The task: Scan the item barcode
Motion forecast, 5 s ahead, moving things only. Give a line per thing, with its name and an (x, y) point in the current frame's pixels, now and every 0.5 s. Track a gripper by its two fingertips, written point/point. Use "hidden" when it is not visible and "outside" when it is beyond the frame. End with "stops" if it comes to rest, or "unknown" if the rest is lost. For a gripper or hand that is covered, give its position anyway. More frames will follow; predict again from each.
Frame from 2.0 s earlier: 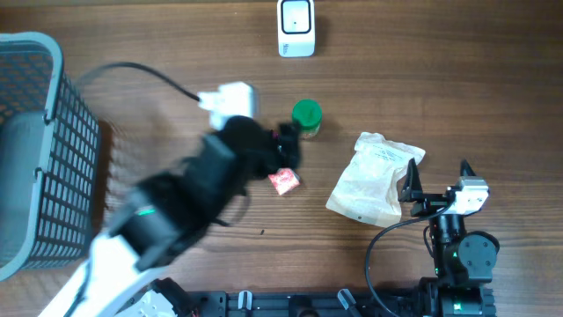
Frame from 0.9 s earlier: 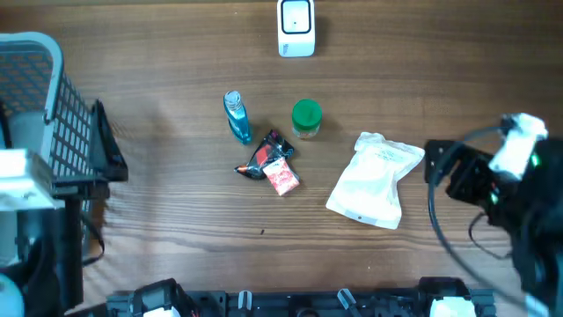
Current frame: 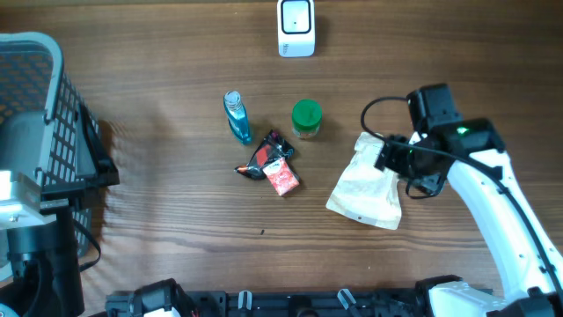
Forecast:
white snack pouch: (373, 180) (373, 180) (373, 183) (374, 185) (376, 189) (373, 192) (362, 192) (342, 190) (316, 184) (305, 182) (304, 184)
small red and white packet: (281, 176) (281, 176) (281, 176) (281, 176) (281, 176) (281, 176) (281, 176) (278, 177) (268, 178) (263, 179) (263, 180)
robot's right gripper: (380, 164)/(409, 178) (382, 175)/(382, 175) (379, 172)/(379, 172) (392, 179)/(393, 179) (389, 189)/(390, 190) (394, 159)/(427, 184) (372, 173)/(390, 195) (364, 181)/(374, 202) (330, 186)/(341, 194) (329, 198)/(341, 221) (311, 198)/(325, 225)

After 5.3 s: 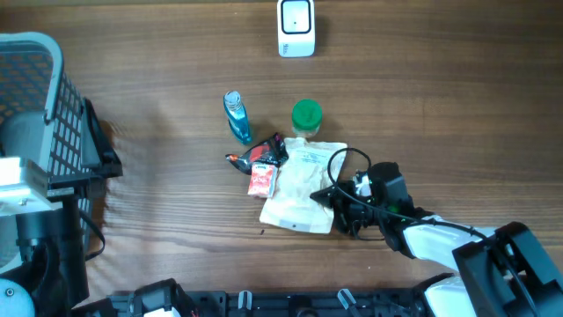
white snack pouch: (304, 185) (297, 186) (308, 211) (333, 202) (306, 198) (306, 198) (304, 199) (303, 199) (302, 198) (300, 196) (296, 188)
black and red wrapper: (259, 155) (251, 153) (245, 156) stops
small red and white packet: (262, 180) (258, 179) (259, 184) (259, 186) (253, 187) (253, 187) (253, 187) (253, 187) (253, 187) (252, 186) (247, 185)
robot's left gripper: outside/(84, 102) outside/(89, 104) (10, 117)/(96, 109) (15, 119)/(99, 111) (17, 120)/(100, 112) (26, 129)/(102, 117) (53, 140)/(118, 127) (56, 143)/(120, 130) (57, 144)/(121, 132) (58, 145)/(122, 133) (61, 149)/(124, 136)
robot's right gripper: (314, 198)/(321, 212) (314, 201)/(314, 202) (315, 213)/(315, 215) (351, 210)/(351, 211) (355, 153)/(345, 195) (350, 156)/(352, 164) (314, 209)/(315, 209) (318, 220)/(319, 220) (331, 216)/(356, 240) (306, 184)/(318, 214) (319, 194)/(319, 194)

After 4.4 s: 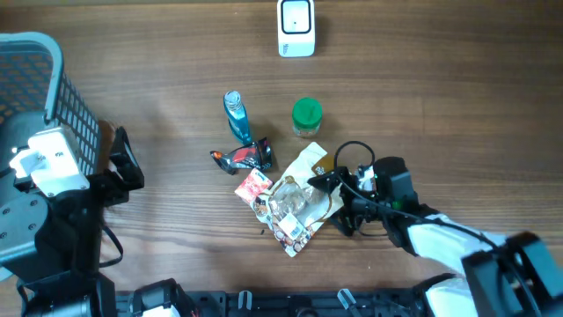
white snack pouch: (301, 198) (297, 190) (297, 175) (302, 147) (311, 114) (318, 89) (321, 84) (321, 84) (321, 84) (322, 88) (322, 82)
jar with green lid: (306, 117) (306, 117) (306, 117) hidden hidden hidden (306, 122) (306, 122) (306, 122) (307, 125) (308, 131)
small red and white packet: (253, 187) (248, 185) (244, 184) stops
robot's left gripper: (58, 145)/(122, 132) (61, 149)/(124, 136) (62, 150)/(125, 137) (94, 195)/(150, 181) stops
robot's right gripper: (311, 185)/(324, 216) (317, 195)/(318, 197) (305, 175)/(305, 175) (339, 164)/(338, 164) (348, 138)/(348, 138) (319, 36)/(319, 36) (353, 28)/(377, 32) (339, 87)/(374, 92) (337, 68)/(372, 71) (343, 76)/(352, 77) (352, 66)/(362, 69)

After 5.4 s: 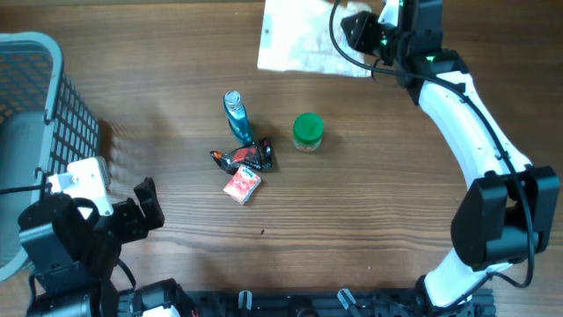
white snack pouch: (312, 37) (275, 12) (271, 2) (273, 2) (282, 8) (458, 61) (524, 118) (524, 143) (525, 155) stops
robot's right gripper: (345, 22)/(354, 24) outside outside outside outside (509, 52)/(520, 64) outside (560, 156)/outside outside (337, 93)/(378, 99) (283, 101)/(325, 98)

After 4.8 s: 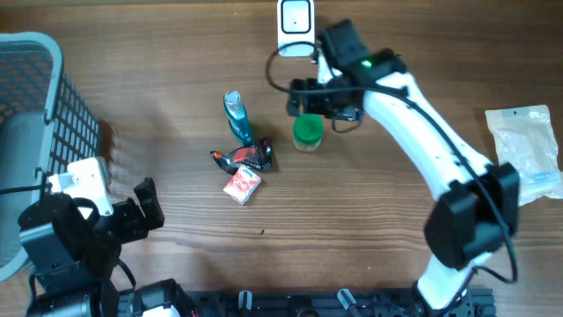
jar with green lid: (308, 131) (308, 131) (308, 131) (306, 133) (317, 130) (330, 139) hidden (318, 137) (318, 137) (320, 136) (325, 134)
robot's right gripper: (289, 107)/(329, 110) (295, 119)/(334, 104) (293, 135)/(328, 120) (295, 140)/(319, 129) (307, 141)/(329, 124) (314, 123)/(339, 139) (312, 123)/(314, 161) (313, 94)/(339, 131) (321, 135)/(354, 116) (308, 141)/(337, 119) (313, 139)/(334, 125)

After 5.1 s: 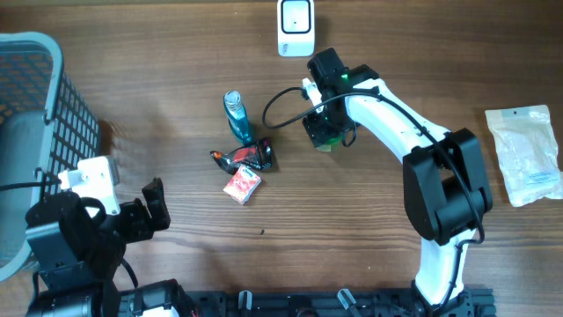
jar with green lid: (327, 134) (330, 148) (329, 150) (330, 151) (323, 155) (307, 163) (291, 171) (286, 142) (295, 68) (303, 15) (305, 8)
robot's right gripper: (315, 138)/(338, 126) (318, 139)/(343, 163) (314, 116)/(353, 142) (315, 142)/(355, 139) (314, 159)/(346, 153) (311, 165)/(339, 165) (279, 172)/(305, 182) (264, 162)/(286, 175) (282, 62)/(305, 63) (287, 18)/(312, 17) (284, 7)/(309, 5)

